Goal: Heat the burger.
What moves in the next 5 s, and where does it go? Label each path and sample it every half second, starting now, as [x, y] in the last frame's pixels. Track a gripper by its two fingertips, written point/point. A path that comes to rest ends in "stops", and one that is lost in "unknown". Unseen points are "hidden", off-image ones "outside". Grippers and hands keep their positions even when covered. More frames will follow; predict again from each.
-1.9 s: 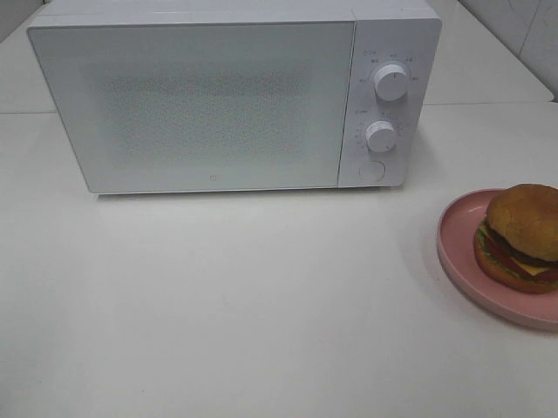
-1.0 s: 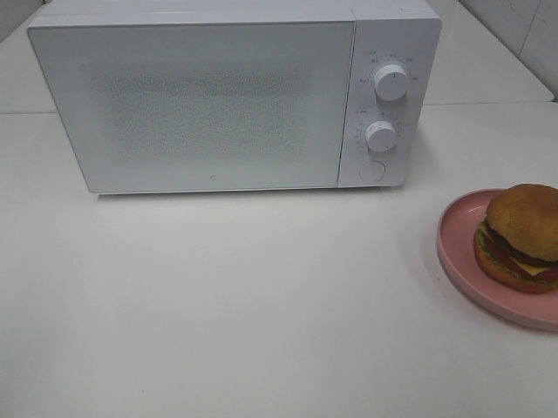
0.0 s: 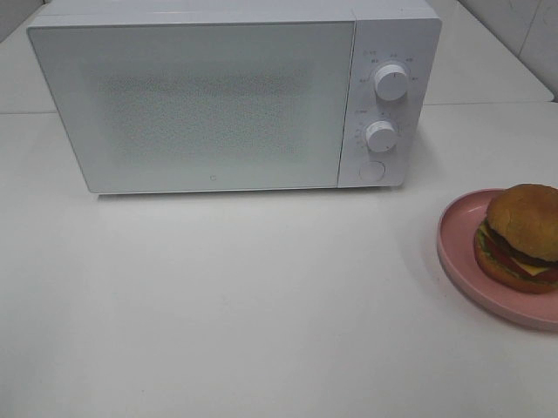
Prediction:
black gripper: outside outside outside outside outside outside [385, 145]/[399, 98] [360, 185]/[376, 145] [344, 182]/[359, 162] [347, 136]/[357, 139] [347, 125]/[357, 121]

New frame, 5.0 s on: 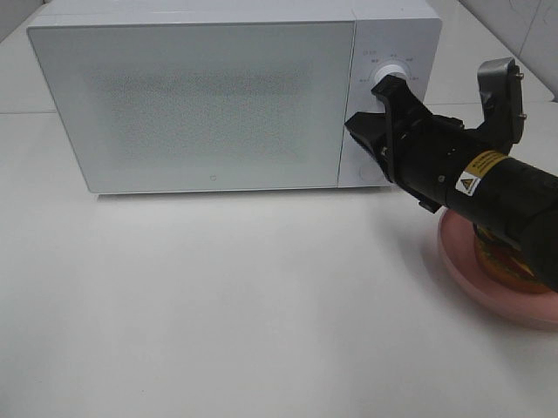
black gripper: [347, 125]/[357, 120] [352, 151]/[359, 155] [348, 160]/[355, 165] [351, 162]/[357, 166] [359, 165]/[365, 169] [362, 169]/[368, 172] [360, 172]/[366, 174] [358, 175]/[365, 176] [358, 176]/[365, 177] [359, 174]/[366, 175] [365, 165]/[371, 168]

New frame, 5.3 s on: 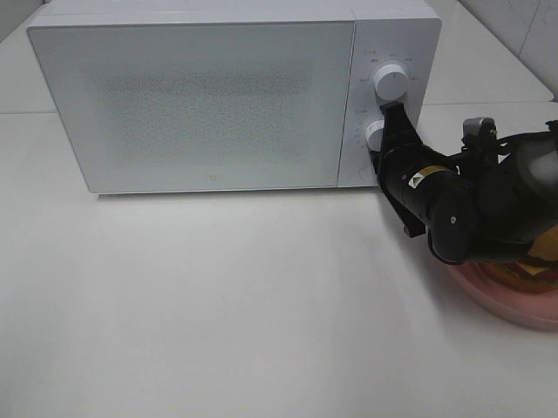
white microwave door: [201, 106] [201, 106] [201, 106] [201, 106] [201, 106] [201, 106] [201, 107] [201, 114] [172, 150] [137, 183] [113, 194]
black gripper: [372, 155]/[378, 159] [363, 161]/[370, 165] [372, 176]/[378, 179] [374, 168]/[380, 172] [371, 163]/[377, 167] [366, 167]/[372, 170] [363, 170]/[370, 173] [362, 171]/[369, 173] [362, 170]/[369, 173] [354, 160]/[361, 164] [329, 147]/[337, 147]

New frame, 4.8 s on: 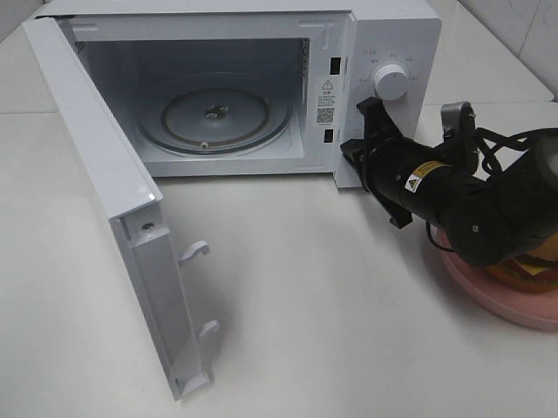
black gripper: [343, 146]/[350, 152] [309, 165]/[314, 154] [296, 202]/[297, 179] [330, 204]/[344, 182] [359, 190]/[392, 159] [362, 194]/[391, 162] [380, 214]/[387, 178] [396, 234]/[410, 193] [392, 245]/[426, 215] [385, 252]/[433, 233] [388, 258]/[451, 231]

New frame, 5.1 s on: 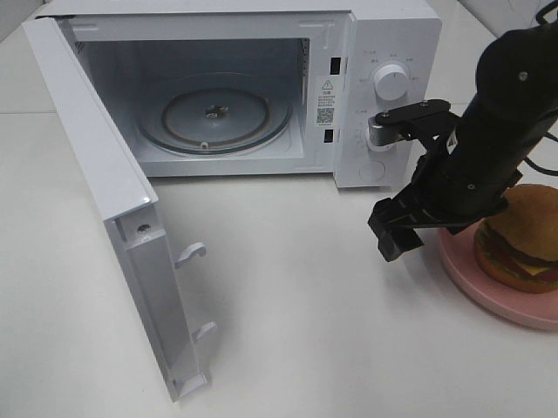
pink plate: [521, 259] [521, 259] [521, 259] [522, 258] [515, 237] [512, 236] [510, 242] [508, 245] [505, 239] [450, 239] [403, 242]
burger: [526, 238] [526, 238] [526, 238] [526, 238] [522, 222] [519, 222] [518, 227] [518, 230] [519, 226] [462, 223] [416, 225]
black gripper: [389, 259]/[454, 231] [405, 272]/[465, 244] [409, 279]/[462, 250] [430, 273]/[455, 256] [449, 271]/[461, 257] [455, 279]/[465, 263] [459, 288]/[468, 270] [467, 292]/[475, 274] [488, 297]/[492, 276] [460, 298]/[463, 277] [428, 298]/[430, 276]

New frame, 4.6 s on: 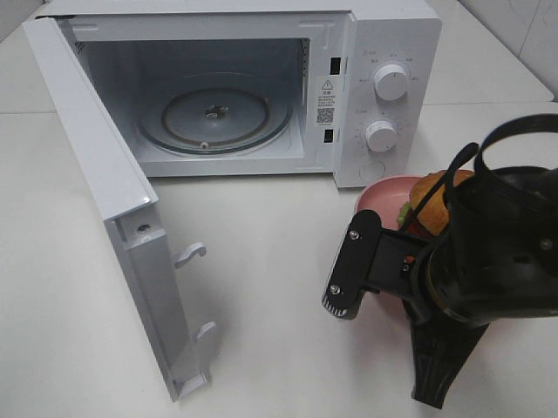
pink plate: [438, 239] [394, 242] [334, 256] [306, 241] [278, 214] [246, 177] [214, 148] [202, 134] [199, 117] [208, 123] [216, 132]
burger: [449, 222] [408, 226] [335, 236] [308, 218] [283, 191] [253, 155] [219, 127] [209, 113] [202, 95] [212, 103] [220, 111]
black gripper: [453, 298]/[456, 276] [421, 298]/[424, 276] [382, 303]/[384, 280] [360, 285]/[361, 261] [338, 255]/[339, 233] [307, 215]/[309, 194] [275, 182]/[277, 163] [262, 167]/[264, 148] [246, 153]/[248, 135] [255, 158]/[256, 139] [258, 166]/[260, 148]

